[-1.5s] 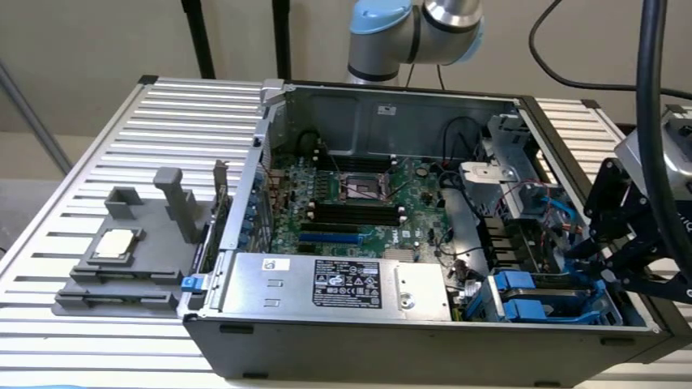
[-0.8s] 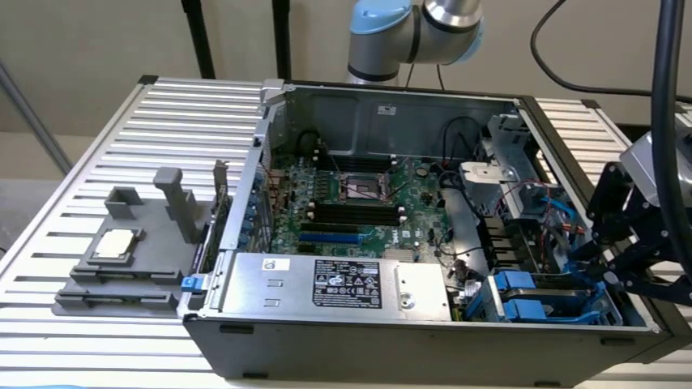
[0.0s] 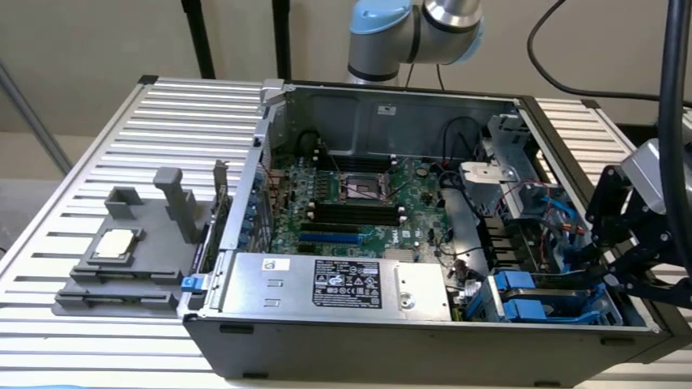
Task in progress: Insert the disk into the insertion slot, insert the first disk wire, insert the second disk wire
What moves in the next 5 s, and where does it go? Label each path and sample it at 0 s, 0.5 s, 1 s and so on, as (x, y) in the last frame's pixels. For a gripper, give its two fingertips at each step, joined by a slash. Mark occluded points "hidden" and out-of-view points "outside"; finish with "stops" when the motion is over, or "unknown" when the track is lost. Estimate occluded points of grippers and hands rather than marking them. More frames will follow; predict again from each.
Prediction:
gripper: (580, 259)/(590, 279) (580, 260)/(590, 280) (581, 262)/(590, 279) (582, 266)/(587, 275) (579, 264)/(583, 270) (571, 261)/(575, 267) (561, 261)/(564, 267) (560, 262)/(563, 268) (560, 265)/(562, 271) stops

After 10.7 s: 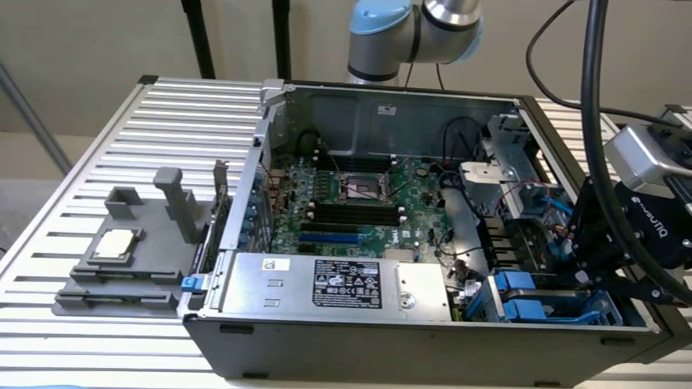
blue SATA cable: (569, 234) (569, 234) (570, 233) (572, 231) (573, 229) (571, 227) (563, 225) stops
gripper: (559, 273)/(561, 279) (557, 273)/(560, 280) (563, 263)/(569, 276) (571, 254)/(577, 268) (572, 247)/(579, 261) (564, 241)/(570, 256) (540, 243)/(546, 257) (534, 243)/(539, 257) (534, 243)/(539, 257) (534, 243)/(539, 257) (542, 243)/(547, 257)

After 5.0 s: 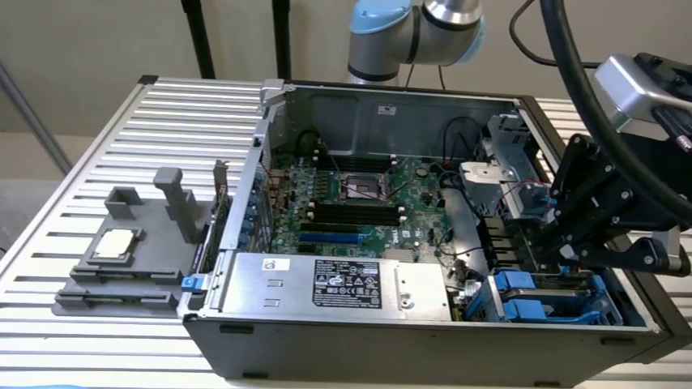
gripper: (542, 243)/(547, 257) (560, 243)/(566, 257) (563, 242)/(569, 256) (560, 242)/(566, 256) (559, 248)/(565, 262) (556, 253)/(562, 266) (556, 256)/(559, 262) (553, 256)/(556, 262) (551, 259)/(554, 265) stops

